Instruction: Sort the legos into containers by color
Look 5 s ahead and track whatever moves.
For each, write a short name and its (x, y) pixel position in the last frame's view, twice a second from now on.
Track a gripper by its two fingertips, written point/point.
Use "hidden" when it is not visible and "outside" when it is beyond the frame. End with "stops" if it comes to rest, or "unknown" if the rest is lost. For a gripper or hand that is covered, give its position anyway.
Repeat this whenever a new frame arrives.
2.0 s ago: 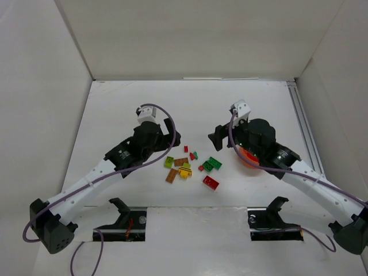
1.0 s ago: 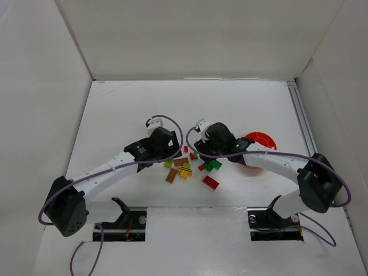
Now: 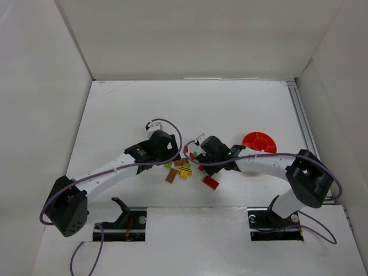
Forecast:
large green brick: hidden hidden hidden hidden (241, 143) (242, 148) (238, 156) (230, 164) (228, 168) (229, 167) hidden
robot's right gripper: (206, 171)/(214, 165) (207, 171)/(211, 167) (207, 160)/(212, 156) (240, 143)/(247, 141) (242, 144)/(248, 142) (241, 154)/(247, 152) (245, 155)/(252, 153) (235, 157)/(244, 152) (221, 168)/(232, 161) (224, 167)/(228, 164) (237, 149)/(241, 147)

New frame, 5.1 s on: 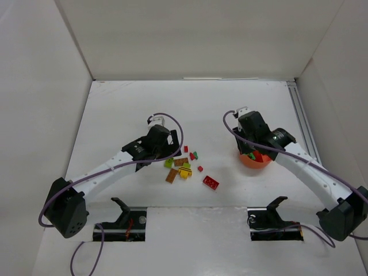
large green brick: hidden (251, 147) (252, 144) (252, 142) (250, 144) (253, 148) (256, 152) (257, 152) (257, 152) hidden hidden
robot's right gripper: (239, 147)/(244, 145) (246, 143)/(251, 141) (247, 144)/(251, 141) (247, 139)/(252, 137) (244, 139)/(249, 136) (249, 146)/(253, 144) (251, 150)/(261, 146) (246, 146)/(261, 140) (212, 142)/(225, 131) (202, 151)/(210, 143) (199, 161)/(207, 153)

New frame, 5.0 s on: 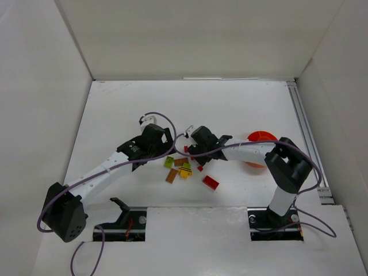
red sloped piece: (192, 156) (189, 155) (186, 153) stops
robot's left gripper: (155, 154)/(174, 148) (154, 154)/(173, 149) (152, 155)/(172, 149) (155, 152)/(174, 147) (158, 149)/(178, 146) (159, 147)/(178, 144) (160, 146)/(179, 143) (160, 147)/(179, 144) (160, 147)/(179, 144) (161, 147)/(180, 144) (158, 158)/(176, 153)
robot's right gripper: (199, 160)/(206, 153) (193, 155)/(199, 149) (191, 150)/(193, 149) (218, 145)/(221, 144) (268, 142)/(272, 143) (271, 153)/(274, 154) (265, 154)/(269, 155) (264, 153)/(268, 154) (262, 152)/(270, 154) (272, 147)/(285, 151) (234, 138)/(254, 136)

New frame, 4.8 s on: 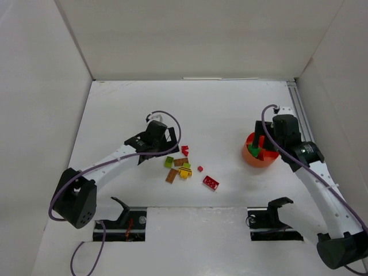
robot's left gripper: (159, 152)/(178, 148) (156, 167)/(174, 160) (152, 170)/(170, 162) (152, 170)/(169, 162) (153, 166)/(171, 159) (159, 138)/(178, 133) (158, 142)/(176, 137) (158, 146)/(176, 141) (158, 156)/(176, 151) (161, 167)/(178, 161) (156, 165)/(174, 159)
robot's right gripper: (255, 140)/(276, 142) (207, 144)/(225, 138) (180, 145)/(195, 140) (182, 148)/(190, 146) (194, 136)/(199, 134) (271, 134)/(278, 135) (275, 149)/(281, 151) (271, 148)/(280, 151) (252, 146)/(263, 144) (201, 180)/(208, 170) (204, 182)/(210, 174)

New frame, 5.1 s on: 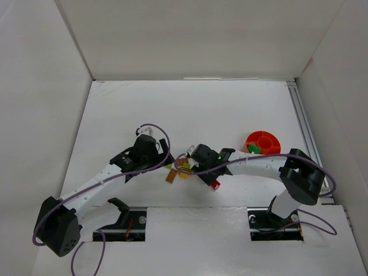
large red brick: (212, 182) (222, 165) (271, 154) hidden hidden hidden hidden hidden hidden hidden hidden
robot's right gripper: (206, 181)/(210, 175) (217, 158)/(223, 155) (279, 136)/(285, 140) (277, 144)/(283, 148) (275, 145)/(281, 150) (271, 143)/(282, 151) (229, 132)/(244, 128) (189, 151)/(198, 144) (189, 150)/(195, 146) (185, 155)/(189, 152) (190, 153)/(192, 151)

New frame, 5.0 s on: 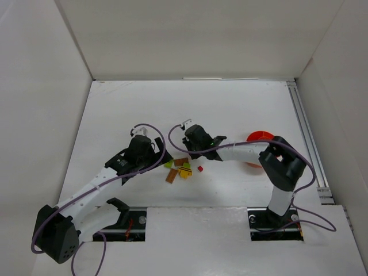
robot's right gripper: (190, 152)/(192, 151) (253, 129)/(257, 129) (274, 150)/(277, 151) (269, 149)/(279, 152) (213, 157)/(223, 151) (198, 169)/(206, 162) (200, 168)/(201, 166) (219, 145)/(222, 144) (280, 141)/(283, 142) (275, 149)/(279, 150) (268, 148)/(281, 152)

